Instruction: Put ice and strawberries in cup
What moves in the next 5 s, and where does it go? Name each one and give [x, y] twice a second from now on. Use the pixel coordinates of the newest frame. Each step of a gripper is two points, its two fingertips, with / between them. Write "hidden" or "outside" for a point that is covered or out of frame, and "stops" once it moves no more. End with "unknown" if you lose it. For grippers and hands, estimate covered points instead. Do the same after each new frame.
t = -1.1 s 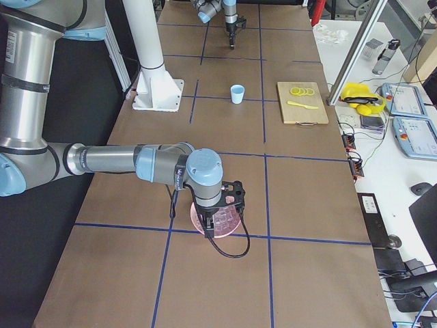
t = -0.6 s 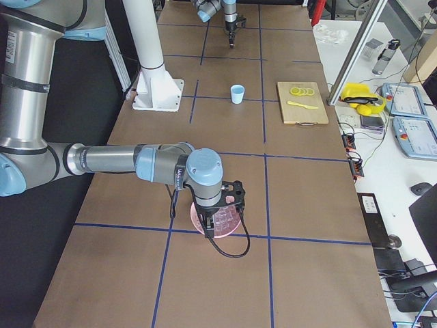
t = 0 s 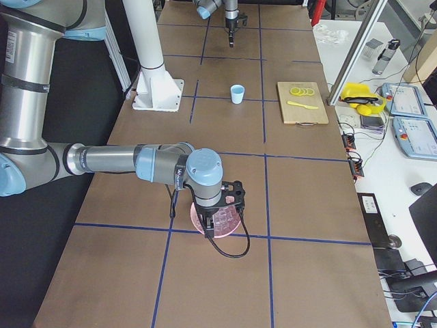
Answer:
red strawberry: [231, 46] [234, 59] [236, 71] [238, 83] [238, 89] stops
right gripper: [231, 47]/[231, 44] [234, 60]/[233, 57] [236, 72]/[235, 70] [238, 83]/[237, 80] [239, 86]/[237, 82] [238, 79]/[237, 75] [237, 63]/[237, 59] [242, 29]/[242, 26] outside outside outside

